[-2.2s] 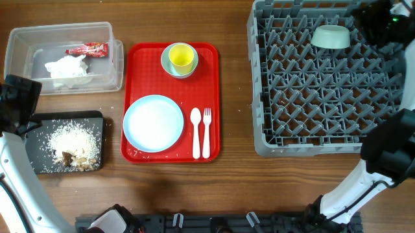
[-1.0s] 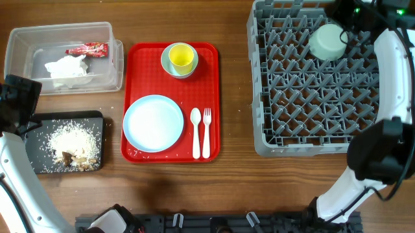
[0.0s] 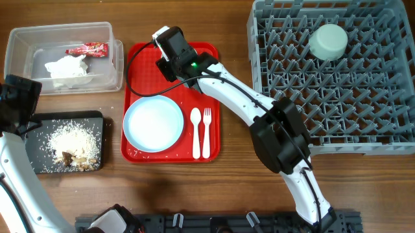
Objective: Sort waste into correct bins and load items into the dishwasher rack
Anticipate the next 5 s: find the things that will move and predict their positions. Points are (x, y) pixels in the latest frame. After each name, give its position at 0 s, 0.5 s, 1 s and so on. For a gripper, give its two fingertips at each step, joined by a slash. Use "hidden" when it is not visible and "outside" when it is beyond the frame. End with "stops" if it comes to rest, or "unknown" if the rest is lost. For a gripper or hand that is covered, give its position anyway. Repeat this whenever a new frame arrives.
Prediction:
yellow cup: hidden hidden hidden hidden (295, 52) (300, 50) (305, 53) (306, 61) (306, 62) (309, 65) (310, 65)
robot's right gripper: (164, 64)/(179, 53) (173, 63)/(174, 62) (253, 11)/(253, 11) (295, 40)/(295, 40) (302, 47)/(302, 47) (308, 45)/(308, 49) (323, 53)/(324, 58) (314, 31)/(315, 32) (304, 42)/(304, 42) (315, 55)/(315, 55) (319, 44)/(319, 44)

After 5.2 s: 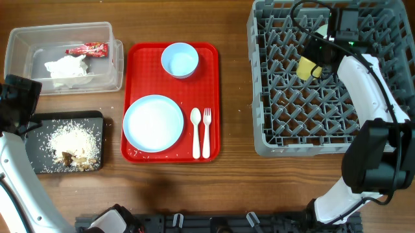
light blue bowl: (180, 60) (180, 60) (180, 60) (180, 60) (180, 60) (180, 60) hidden hidden (340, 69) (345, 68) (345, 60)
robot's right gripper: (313, 51)/(313, 52) (324, 47)/(326, 48) (190, 44)/(208, 34) (159, 45)/(177, 34) (154, 72)/(166, 62) (167, 72)/(168, 71) outside (358, 30)/(359, 30) (343, 48)/(343, 48) (355, 55)/(354, 57) (358, 46)/(358, 46)

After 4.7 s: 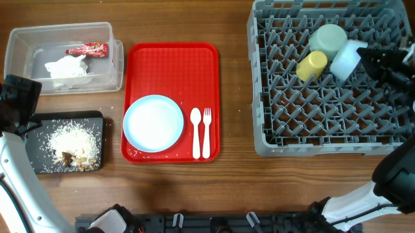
light blue bowl: (348, 60) (343, 60) (351, 71) hidden hidden (353, 87) hidden (353, 87) stops
robot's right gripper: (359, 49)/(359, 50) (350, 53)/(350, 53) (358, 64)/(358, 75) (379, 53)/(380, 54) (293, 51)/(294, 52) (314, 60)/(315, 60) (324, 64)/(325, 64) (273, 47)/(289, 49) (205, 126)/(221, 122) (203, 134)/(214, 131) (206, 133)/(214, 131)

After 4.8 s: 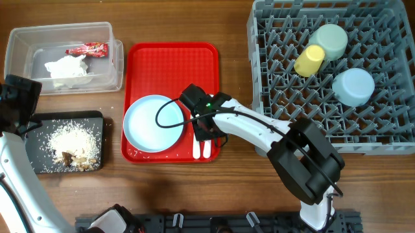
white plastic fork: (207, 133) (210, 131) (227, 97) (277, 50) (276, 55) stops
white plastic spoon: (196, 133) (198, 133) (198, 134) (198, 134) (198, 134) (198, 134) (198, 134) (198, 134) (201, 129) (252, 65) (294, 36)
robot's right gripper: (206, 134)/(214, 132) (208, 132)/(212, 131) (222, 97)/(225, 97) (279, 40)/(284, 40) (265, 47)/(272, 48) (195, 109)/(211, 106) (200, 135)/(213, 132) (196, 142)/(207, 139) (202, 138)/(206, 137) (251, 64)/(256, 64) (293, 36)/(299, 36)

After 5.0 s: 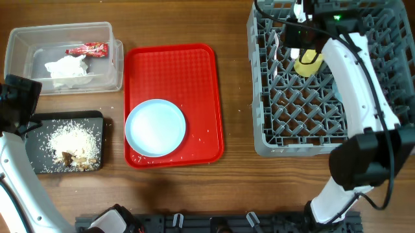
white plastic spoon: (297, 34) (284, 53) (284, 54) (283, 54) (283, 54) (283, 54) (283, 54) (283, 54) (283, 54) hidden (283, 54)
light blue plate: (156, 128) (156, 128) (156, 128) (156, 128) (172, 110) (222, 49) (272, 24) (272, 26) (270, 28) hidden (271, 24)
robot's right gripper: (293, 37)/(299, 37) (286, 51)/(299, 52) (192, 60)/(211, 54) (182, 119)/(193, 113) (185, 115)/(186, 115) (243, 53)/(243, 53) (315, 21)/(315, 21) (312, 32)/(312, 32) (307, 37)/(307, 37) (269, 37)/(284, 39) (295, 50)/(325, 58)

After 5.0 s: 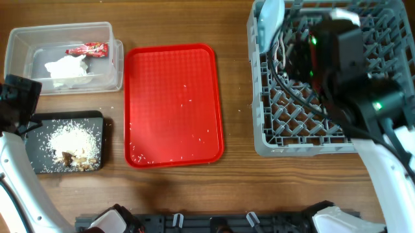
robot's left gripper: (19, 125)/(31, 88) (19, 125)/(31, 88) (19, 125)/(31, 88) (19, 125)/(31, 88) (19, 125)/(31, 88) (19, 125)/(31, 88) (19, 125)/(31, 88) (19, 125)/(31, 88) (19, 125)/(31, 88) (28, 133)/(40, 95) (73, 130)/(102, 109)
robot's right gripper: (295, 50)/(325, 58) (262, 98)/(299, 104) (255, 102)/(291, 105) (255, 121)/(284, 116) (273, 121)/(301, 116) (286, 121)/(317, 117) (289, 120)/(323, 116) stops

